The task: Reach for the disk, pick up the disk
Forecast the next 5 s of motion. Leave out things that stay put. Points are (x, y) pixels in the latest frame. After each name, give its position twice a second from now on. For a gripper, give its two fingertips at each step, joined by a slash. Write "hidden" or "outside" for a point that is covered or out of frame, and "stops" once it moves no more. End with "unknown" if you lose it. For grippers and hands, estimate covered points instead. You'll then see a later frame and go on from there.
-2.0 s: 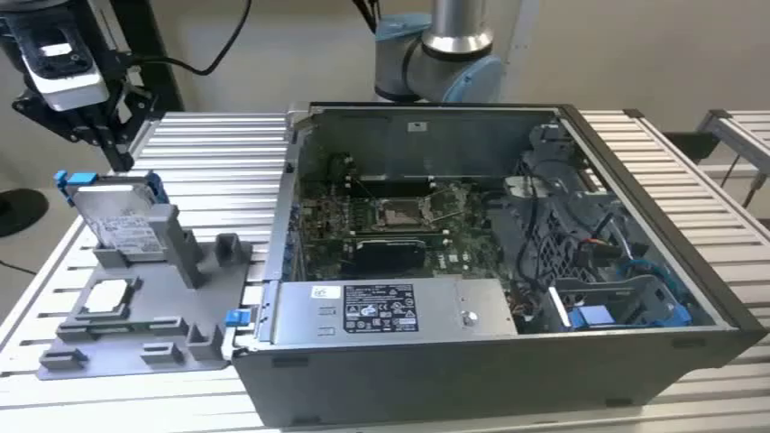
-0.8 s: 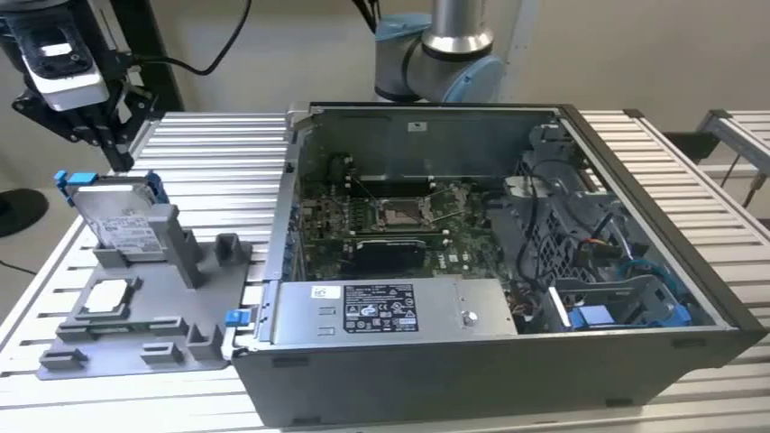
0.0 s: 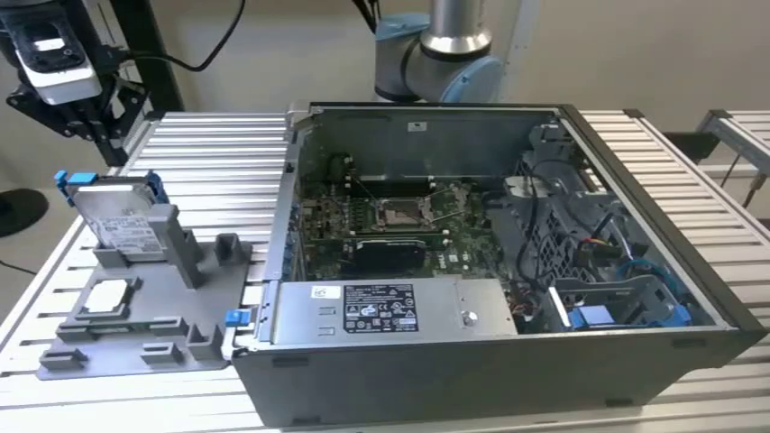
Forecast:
black robot gripper: (113, 165)/(123, 162) (104, 163)/(113, 160) (94, 161)/(103, 159) (87, 162)/(97, 160) (81, 163)/(90, 160) (74, 164)/(84, 161) (67, 165)/(77, 162) stops

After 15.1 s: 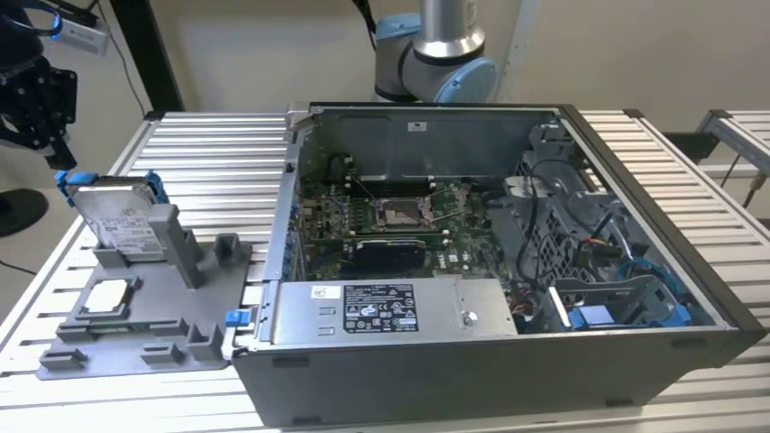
black robot gripper: (65, 168)/(71, 165) (68, 168)/(74, 165) (71, 168)/(76, 164) (73, 168)/(78, 164) (73, 168)/(78, 164) (73, 168)/(78, 164) (71, 170)/(80, 162) (67, 173)/(82, 158) (63, 176)/(85, 155) stops

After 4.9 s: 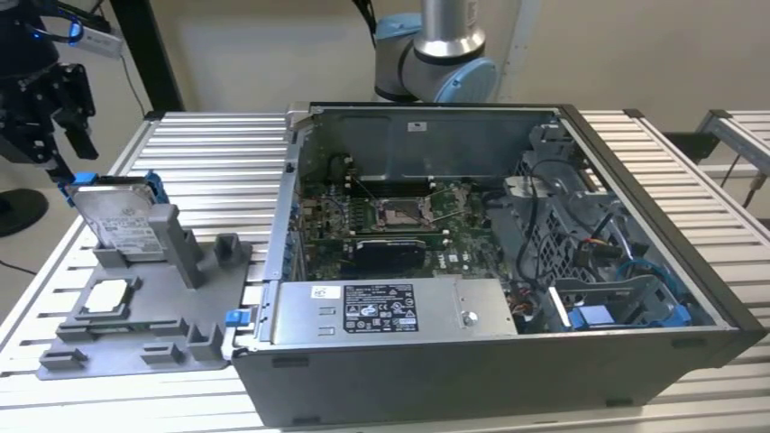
black robot gripper: (64, 182)/(89, 156) (66, 185)/(91, 160) (68, 188)/(92, 163) (71, 191)/(94, 166) (75, 196)/(97, 170) (79, 201)/(99, 175) (82, 205)/(102, 180) (85, 209)/(105, 184) (88, 214)/(108, 188) (92, 218)/(111, 192) (95, 223)/(114, 196)

